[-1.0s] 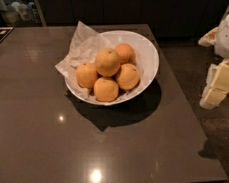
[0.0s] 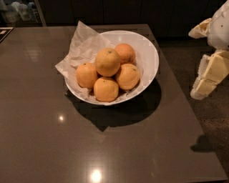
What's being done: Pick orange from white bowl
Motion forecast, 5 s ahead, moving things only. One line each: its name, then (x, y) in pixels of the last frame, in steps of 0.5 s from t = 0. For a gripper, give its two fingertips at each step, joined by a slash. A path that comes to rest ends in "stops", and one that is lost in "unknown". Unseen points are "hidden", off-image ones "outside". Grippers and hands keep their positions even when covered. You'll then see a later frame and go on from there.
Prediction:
robot gripper: (195, 96)/(190, 34) (186, 95)/(181, 35) (171, 90)/(166, 32) (154, 84)/(149, 28) (137, 77)/(132, 26) (129, 75)/(126, 35) (125, 75)/(121, 41) (121, 76)/(116, 44) (113, 76)/(107, 49) (112, 76)/(106, 50) (112, 76)/(105, 51)

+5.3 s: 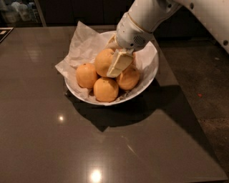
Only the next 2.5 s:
orange: (107, 63) (106, 60) (104, 56) (101, 54) (102, 58) (103, 62)
robot gripper: (111, 75)/(105, 52) (109, 72)/(103, 48) (108, 69)/(102, 45) (105, 69)/(98, 40) (106, 74)/(98, 42) (107, 79)/(99, 46)

